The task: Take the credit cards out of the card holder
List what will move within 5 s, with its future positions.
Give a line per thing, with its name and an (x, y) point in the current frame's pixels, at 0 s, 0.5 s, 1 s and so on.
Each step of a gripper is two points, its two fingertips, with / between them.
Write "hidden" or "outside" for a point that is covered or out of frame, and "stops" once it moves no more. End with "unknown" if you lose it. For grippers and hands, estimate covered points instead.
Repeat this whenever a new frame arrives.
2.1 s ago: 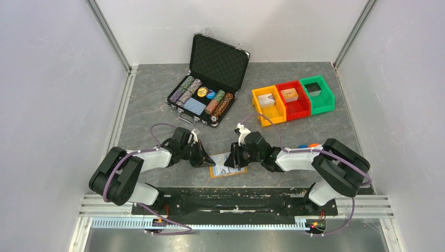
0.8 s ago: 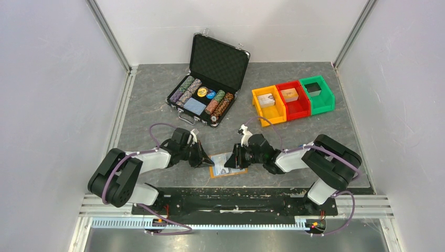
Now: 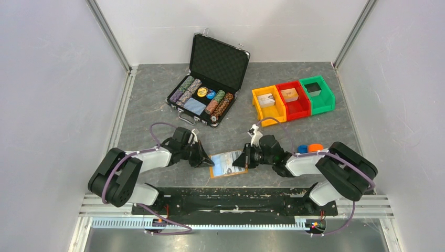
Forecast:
white credit card: (233, 163) (233, 160) (231, 161) (229, 162) (229, 162) (234, 130) (235, 109) (243, 114) (256, 106) (266, 99) (267, 98)
robot's left gripper: (213, 164)/(213, 164) (211, 155)/(216, 152) (217, 146)/(224, 144) (221, 153)/(228, 153) (227, 154)/(227, 154) (227, 124)/(227, 124) (226, 106)/(226, 106) (233, 111)/(233, 111) (221, 125)/(231, 118) (195, 126)/(213, 128) (185, 130)/(204, 134)
robot's right gripper: (233, 164)/(233, 164) (240, 159)/(240, 159) (237, 161)/(237, 161) (235, 162)/(235, 162) (236, 159)/(236, 159) (245, 125)/(250, 123) (246, 120)/(249, 120) (246, 119)/(246, 119) (261, 109)/(261, 109) (273, 95)/(273, 95) (272, 99)/(272, 99)

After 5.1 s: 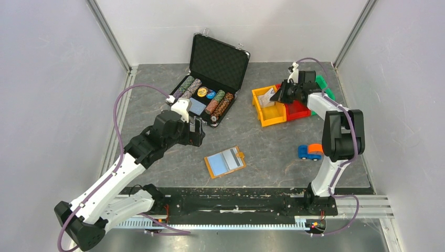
robot's left gripper: (185, 129)/(204, 133) (184, 129)/(203, 133) (183, 129)/(202, 132) (182, 129)/(202, 132) (182, 128)/(201, 132) (182, 129)/(201, 132) (181, 128)/(200, 132) (181, 134)/(200, 135) (193, 154)/(208, 151) (209, 158)/(218, 156) (215, 164)/(220, 162)
robot's right gripper: (272, 99)/(272, 99) (269, 97)/(269, 97) (269, 97)/(270, 98) (269, 98)/(272, 99) (271, 96)/(275, 98) (273, 92)/(278, 95) (267, 88)/(273, 90) (237, 142)/(243, 139) (233, 150)/(239, 147) (227, 157)/(232, 154) (230, 156)/(235, 154)

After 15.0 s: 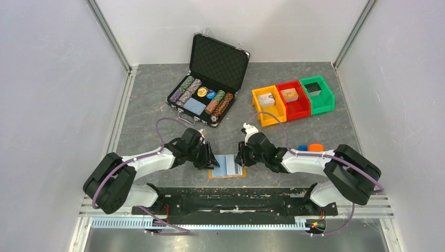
robot's right gripper: (235, 161)/(238, 160) (230, 157)/(233, 156) (228, 160)/(230, 159) (228, 160)/(228, 160) (228, 162)/(228, 162) (228, 162)/(228, 162) (228, 161)/(228, 161) (230, 163)/(231, 163) (227, 162)/(230, 161) (221, 163)/(227, 161) (222, 165)/(227, 163)

